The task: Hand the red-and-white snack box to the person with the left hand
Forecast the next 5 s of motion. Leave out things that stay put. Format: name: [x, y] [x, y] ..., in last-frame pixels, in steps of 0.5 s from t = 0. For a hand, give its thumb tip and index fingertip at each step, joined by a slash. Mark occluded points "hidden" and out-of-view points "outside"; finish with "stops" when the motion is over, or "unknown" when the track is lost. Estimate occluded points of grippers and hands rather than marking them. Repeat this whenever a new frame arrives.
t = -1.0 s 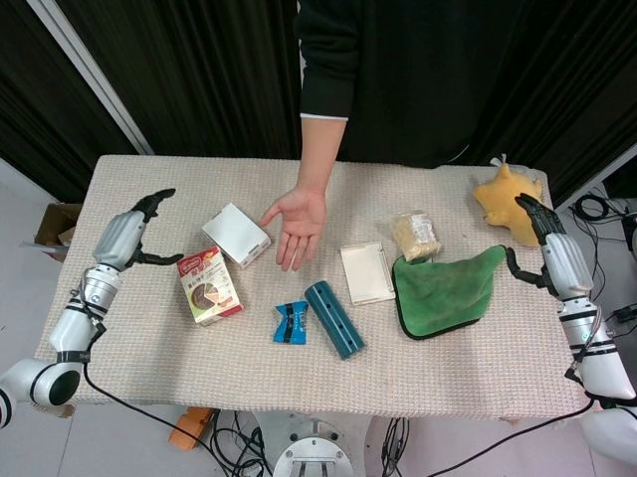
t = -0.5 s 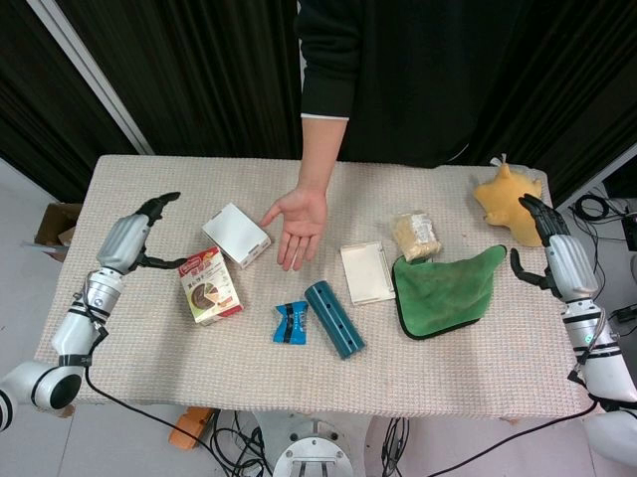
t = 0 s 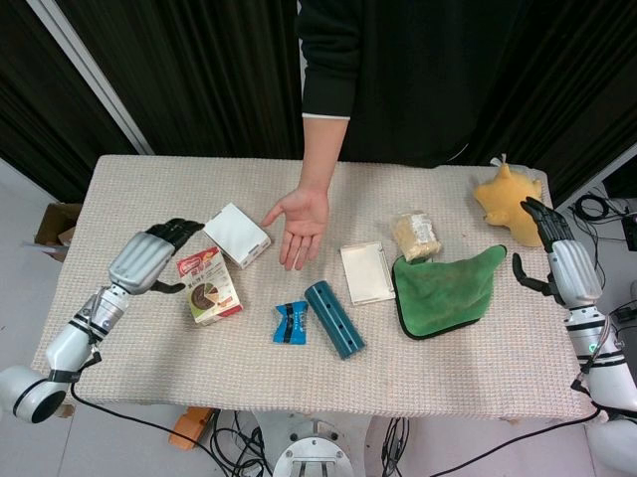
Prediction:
red-and-white snack box: [210, 286] [210, 286] [210, 286] [210, 286] [209, 286] [207, 284] [208, 277] [203, 234] [273, 211] [271, 210] [282, 211]
left robot hand: [185, 286]/[184, 221] [205, 303]/[210, 256] [201, 303]/[218, 259] [193, 300]/[214, 259] [194, 299]/[219, 263] [193, 299]/[218, 264] [194, 293]/[213, 258] [190, 255]/[199, 214] [257, 234]/[266, 188] [257, 232]/[269, 189] [255, 235]/[276, 180]
right robot hand: [516, 253]/[522, 203] [522, 253]/[529, 203] [521, 256]/[527, 205] [519, 256]/[524, 206] [517, 256]/[523, 207] [521, 257]/[527, 207] [525, 257]/[531, 207] [533, 255]/[542, 205] [533, 253]/[543, 203] [538, 254]/[547, 204] [540, 255]/[551, 205]
human hand: [262, 225]/[282, 263] [265, 224]/[284, 262] [266, 224]/[285, 262] [265, 223]/[284, 262] [265, 223]/[283, 261] [264, 223]/[282, 261] [262, 222]/[281, 261] [257, 221]/[275, 258] [253, 220]/[267, 262] [249, 218]/[257, 258] [252, 218]/[256, 258]

